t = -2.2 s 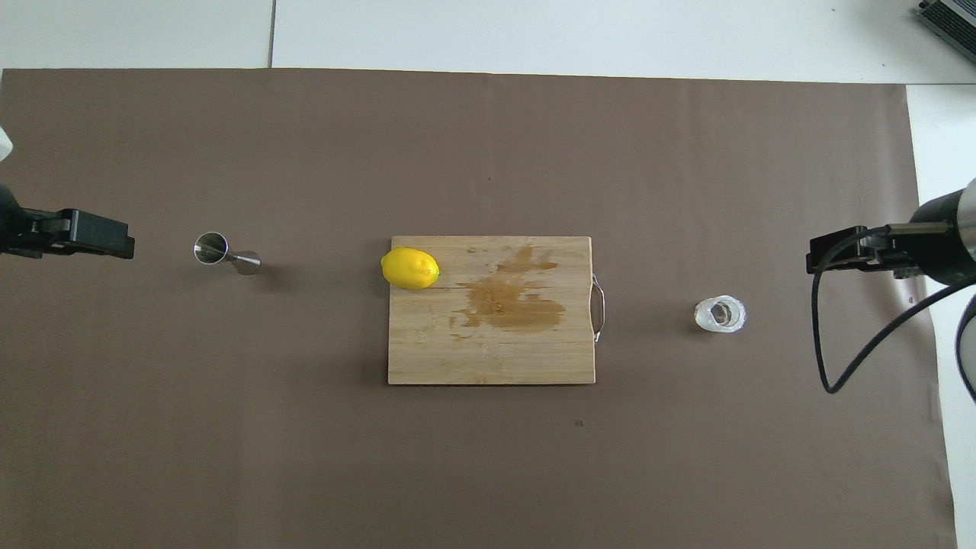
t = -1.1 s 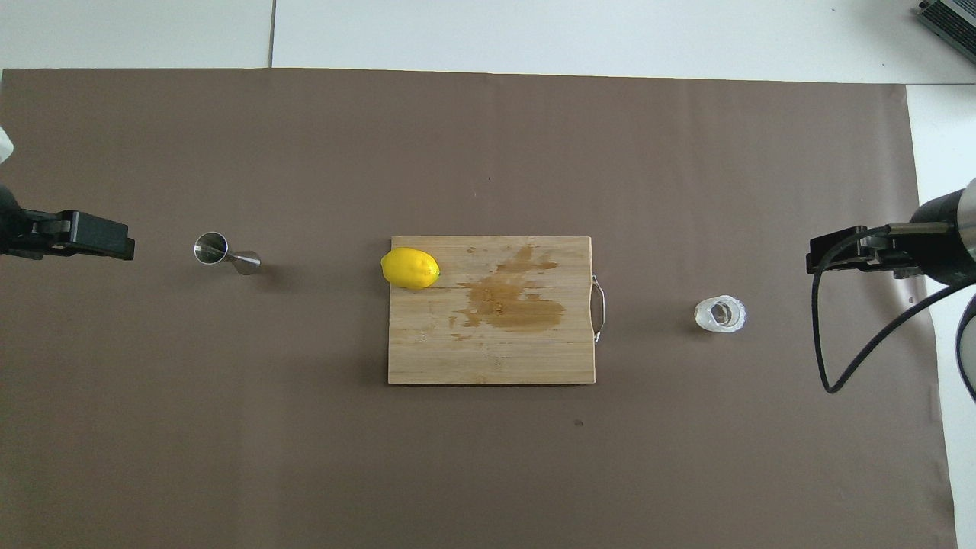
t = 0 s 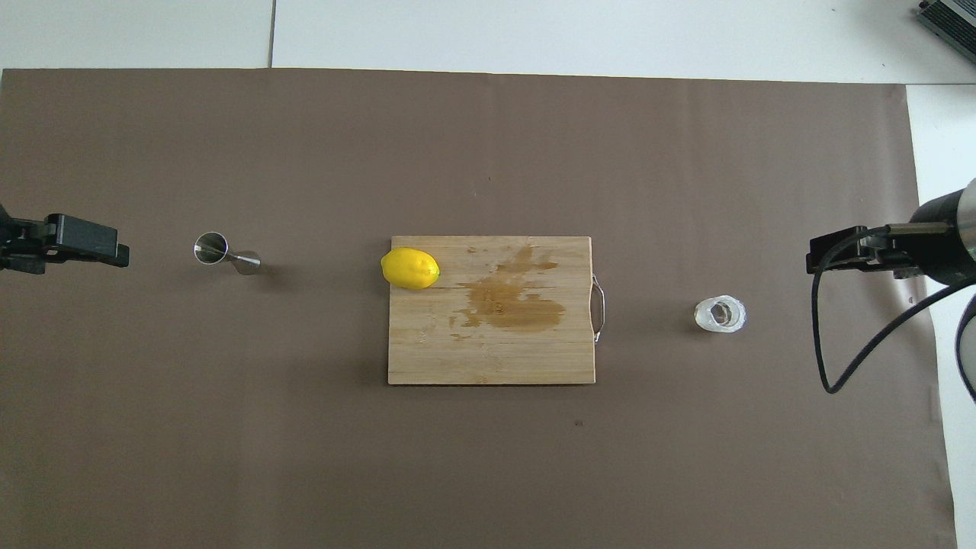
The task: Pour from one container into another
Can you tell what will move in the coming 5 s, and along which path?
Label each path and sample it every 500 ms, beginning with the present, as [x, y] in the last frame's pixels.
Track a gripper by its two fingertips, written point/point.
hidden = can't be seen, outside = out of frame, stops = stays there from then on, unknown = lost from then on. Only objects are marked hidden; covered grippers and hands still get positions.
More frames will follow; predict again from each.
robot's left gripper: [124, 258]/[47, 266] [136, 247]/[86, 287] [144, 240]/[115, 298] [174, 226]/[160, 288] [182, 213]/[174, 274] [197, 221]/[189, 279] [216, 220]/[209, 276] [224, 221]/[216, 277] [223, 223]/[215, 279] [222, 228]/[214, 278] [225, 235]/[220, 271]

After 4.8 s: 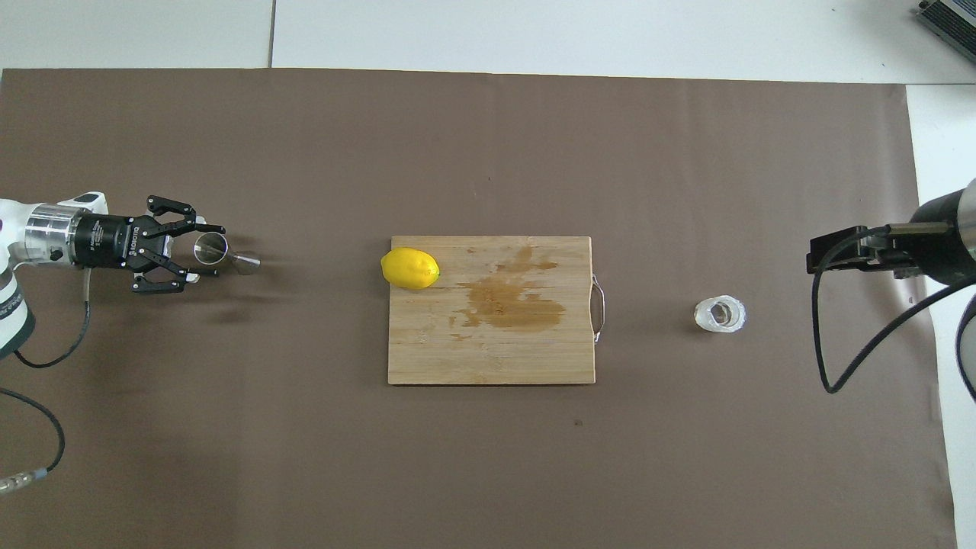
metal jigger: [226, 253] [226, 253] [226, 253] [235, 248] [268, 230] [357, 225] [456, 239] [522, 276] [537, 296] [544, 307] [545, 311]
robot's left gripper: [224, 233]/[218, 274] [226, 238]/[222, 269] [226, 239]/[222, 269] [234, 232]/[230, 262] [266, 212]/[259, 245] [358, 202]/[351, 238] [467, 218]/[462, 252] [529, 258]/[528, 292] [542, 279]/[543, 313] [552, 291]/[554, 324] [551, 295]/[553, 327]

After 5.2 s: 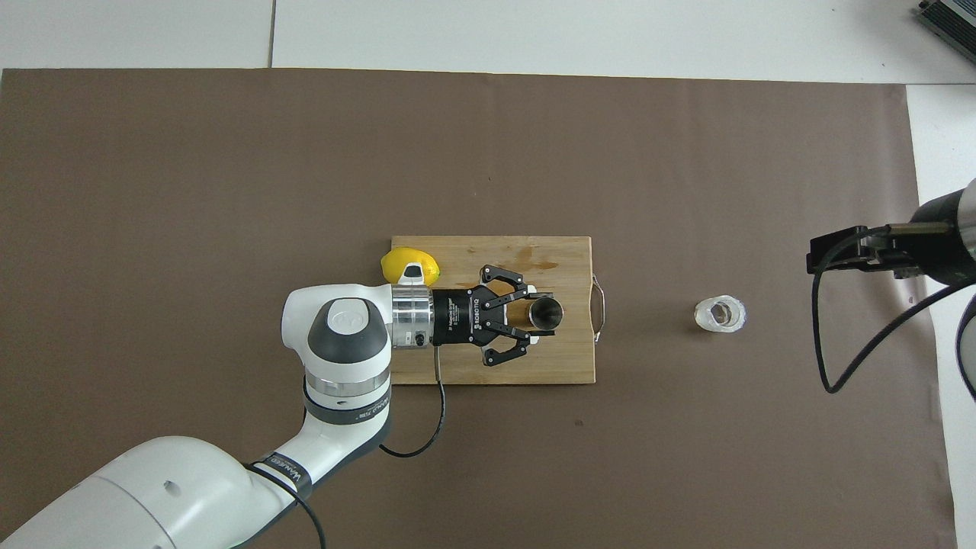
robot's left gripper: [551, 295]/[553, 328] [546, 285]/[550, 335] [539, 252]/[544, 313] [470, 197]/[472, 261] [405, 193]/[394, 255] [349, 192]/[314, 240] [309, 189]/[254, 216] [259, 197]/[188, 209] [172, 223]/[90, 233] [148, 228]/[66, 230] [148, 229]/[67, 231]
robot's right gripper: [896, 268]/[813, 263] [898, 270]/[815, 265] [894, 268]/[813, 265] [862, 260]/[792, 280] [802, 267]/[763, 316] [770, 282]/[758, 338] [749, 281]/[746, 336] [735, 284]/[735, 338] [727, 292]/[729, 344] [718, 294]/[720, 345] [709, 302]/[710, 330]

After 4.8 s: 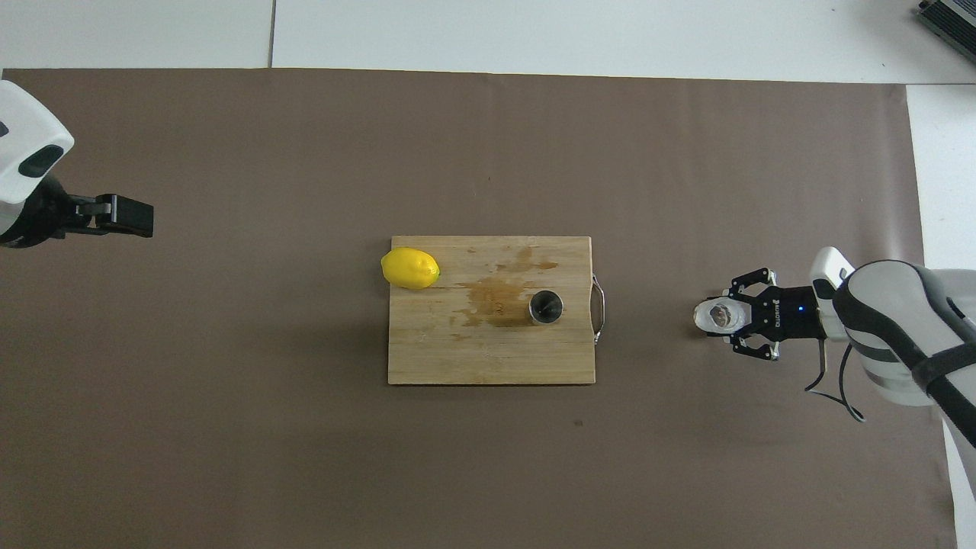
small clear glass: [720, 314] [711, 304] [677, 289] [631, 285] [594, 294] [575, 305] hidden hidden [589, 281] stops
robot's left gripper: [148, 229]/[67, 232] [147, 229]/[66, 231] [131, 235]/[45, 238] [134, 253]/[50, 257] [136, 254]/[52, 258] [127, 254]/[43, 259] [126, 254]/[42, 259] [123, 255]/[39, 261] stops
robot's right gripper: [710, 301]/[711, 333] [705, 295]/[705, 323] [668, 278]/[667, 308] [628, 267]/[627, 299] [596, 282]/[596, 315] [591, 281]/[596, 314] [586, 277]/[594, 310] [582, 267]/[593, 299] stops

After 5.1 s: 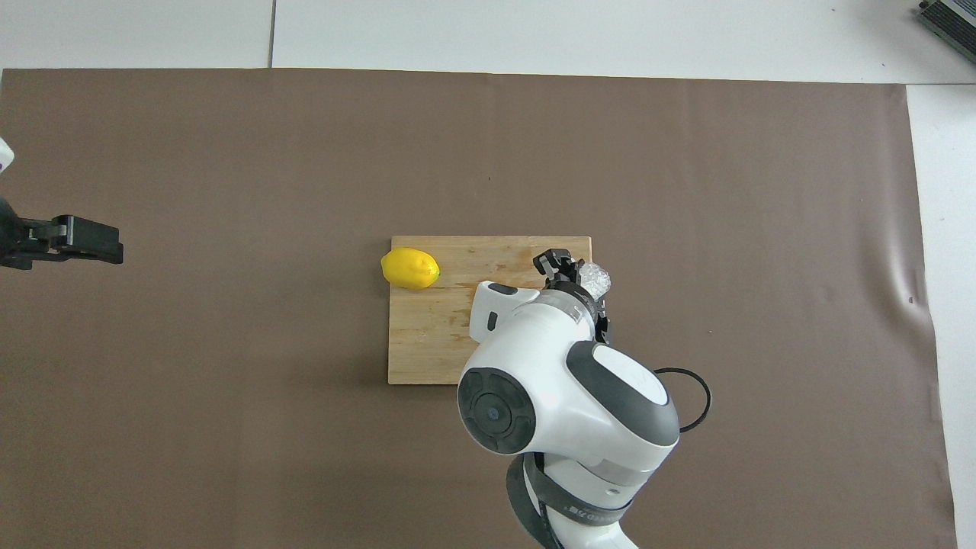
small clear glass: [587, 284] [586, 287] [586, 291] hidden hidden [673, 279] [708, 298] [727, 313] stops
robot's right gripper: [579, 264]/[597, 293] [572, 272]/[588, 301] [577, 274]/[591, 305] [592, 268]/[602, 301] [614, 261]/[621, 293] [669, 264]/[674, 294] [702, 285]/[707, 314] [719, 299]/[724, 328] [724, 287]/[732, 339] [743, 288]/[750, 344] [776, 262]/[764, 321]

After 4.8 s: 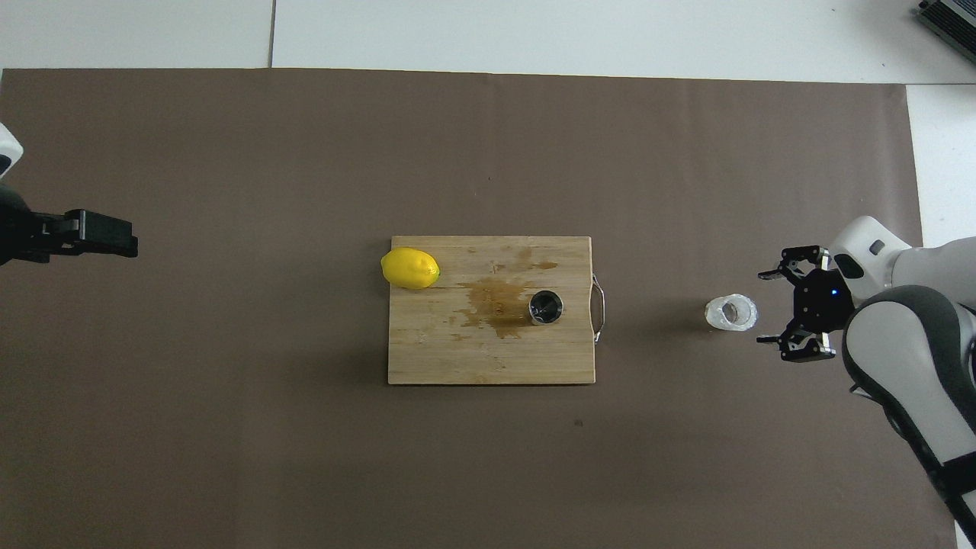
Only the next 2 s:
robot's right gripper: [763, 278]/[762, 337] [800, 231]/[766, 285] [857, 226]/[789, 244] [895, 237]/[815, 227] [898, 270]/[818, 259]

